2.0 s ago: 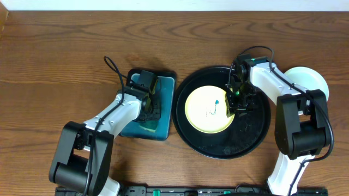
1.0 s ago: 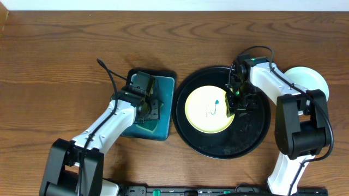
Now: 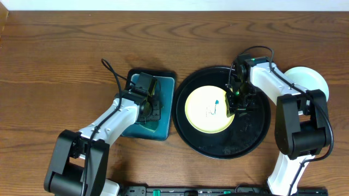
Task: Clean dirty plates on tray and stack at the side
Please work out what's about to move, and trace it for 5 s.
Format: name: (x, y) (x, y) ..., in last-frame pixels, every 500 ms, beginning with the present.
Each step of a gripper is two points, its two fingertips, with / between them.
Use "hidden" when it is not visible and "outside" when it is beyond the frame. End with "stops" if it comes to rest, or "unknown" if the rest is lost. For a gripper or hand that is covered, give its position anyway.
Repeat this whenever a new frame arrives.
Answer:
yellow plate: (210, 109) (210, 109) (210, 109) (210, 109) (210, 109) (210, 109) (210, 109) (210, 109) (210, 109) (201, 117) (200, 118)
green sponge: (150, 116) (150, 116) (151, 96) (151, 96) (151, 96) (151, 96) (152, 97) (152, 104) (151, 109) (176, 96) (197, 109)
robot's left gripper: (146, 115)/(152, 114) (148, 116)/(150, 116) (148, 95)/(150, 95) (147, 95)/(149, 95) (147, 96)/(149, 96) (147, 96)/(149, 96) (148, 95)/(150, 95) (149, 110)/(151, 110) (148, 110)/(150, 109) (174, 94)/(176, 94) (196, 107)/(198, 107)
robot's right gripper: (228, 116)/(237, 116) (228, 116)/(237, 116) (228, 116)/(237, 116) (228, 116)/(237, 116) (228, 116)/(237, 116) (228, 116)/(237, 116) (228, 116)/(237, 116) (228, 116)/(237, 116) (228, 116)/(237, 116) (225, 117)/(225, 117) (223, 117)/(223, 117)

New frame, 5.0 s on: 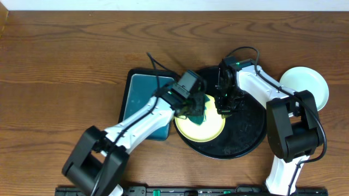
green sponge: (197, 109) (201, 112) (203, 113) (203, 112) (203, 112) (203, 113) (203, 114) (201, 118) (202, 120) (197, 114) (202, 120)
robot's left gripper: (196, 107)/(198, 107) (199, 111)/(201, 111) (193, 113)/(196, 113) (195, 111)/(197, 111) (203, 110)/(205, 110) (200, 121)/(202, 121) (198, 112)/(200, 112) (194, 116)/(196, 115) (201, 124)/(203, 124) (189, 108)/(191, 107) (198, 118)/(200, 118)

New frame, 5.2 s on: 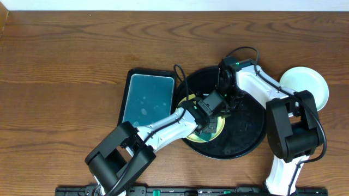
green sponge: (208, 127) (195, 115) (193, 113) (199, 120) (187, 117) (161, 107) (146, 103) (147, 107) stops
robot's left gripper: (204, 125)/(206, 125) (191, 113)/(193, 113) (187, 111)/(189, 110) (199, 121)/(201, 121) (190, 110)/(192, 110) (148, 96)/(152, 95) (144, 107)/(147, 107) (141, 110)/(152, 108) (135, 102)/(154, 98) (141, 107)/(150, 106) (147, 113)/(155, 112)

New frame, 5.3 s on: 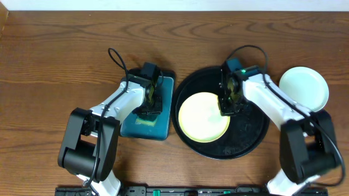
yellow plate: (204, 117) (218, 107) (233, 97) (233, 91) (242, 76) (246, 74) (246, 74) (246, 73) (243, 70) (252, 78) (300, 85)
robot's left gripper: (146, 113)/(155, 112) (146, 102)/(158, 101) (145, 104)/(158, 102) (144, 116)/(157, 114) (144, 121)/(157, 120) stops
robot's right gripper: (228, 114)/(228, 114) (248, 97)/(248, 97) (255, 94)/(255, 94) (254, 85)/(254, 85) (261, 76)/(261, 76) (263, 75)/(263, 75) (263, 75)/(263, 75) (263, 75)/(263, 75) (261, 74)/(261, 74) (279, 83)/(279, 83) (321, 103)/(321, 103)

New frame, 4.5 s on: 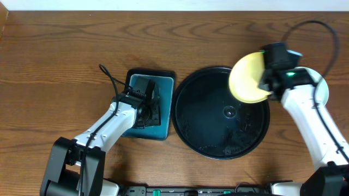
yellow plate: (252, 78) (300, 85) (302, 87) (304, 88) stops
robot's left gripper: (144, 121)/(157, 120) (144, 121)/(157, 119) (144, 121)/(157, 119) (143, 121)/(157, 119) (140, 113)/(159, 111) (113, 124)/(134, 117) (98, 130)/(120, 120) (91, 132)/(117, 122) stops
robot's right gripper: (279, 83)/(279, 83) (321, 103)/(321, 103) (327, 103)/(330, 109) (307, 102)/(313, 115) (279, 100)/(290, 113) (267, 100)/(284, 109) (268, 111)/(299, 116) (272, 128)/(306, 133) (272, 131)/(305, 136) (272, 133)/(305, 137) (276, 127)/(313, 129)

